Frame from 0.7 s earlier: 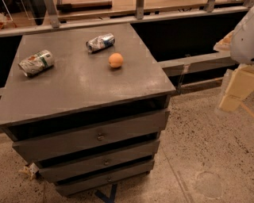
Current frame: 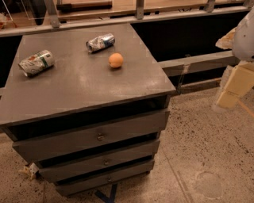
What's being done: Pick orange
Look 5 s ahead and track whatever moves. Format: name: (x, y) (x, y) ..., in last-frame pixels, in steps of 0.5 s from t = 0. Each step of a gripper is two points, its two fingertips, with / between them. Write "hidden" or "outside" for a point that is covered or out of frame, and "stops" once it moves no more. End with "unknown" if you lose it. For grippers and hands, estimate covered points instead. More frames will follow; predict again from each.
robot gripper: (216, 108)/(217, 45) (202, 98)/(216, 41) (187, 88)/(209, 37) (172, 78)/(199, 33) (157, 76)/(188, 38) (144, 78)/(176, 45) (136, 77)/(167, 47) (130, 76)/(159, 47) (123, 74)/(151, 46) (119, 73)/(146, 46) (113, 71)/(138, 46)

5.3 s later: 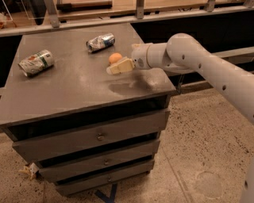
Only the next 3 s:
orange: (116, 60) (116, 60) (116, 60) (115, 59) (113, 57) (109, 44) (104, 32)
robot gripper: (108, 71)/(133, 46) (104, 71)/(128, 47) (101, 71)/(123, 48) (102, 64)/(113, 51) (102, 59)/(109, 49) (98, 47)/(106, 36) (93, 34)/(100, 23)

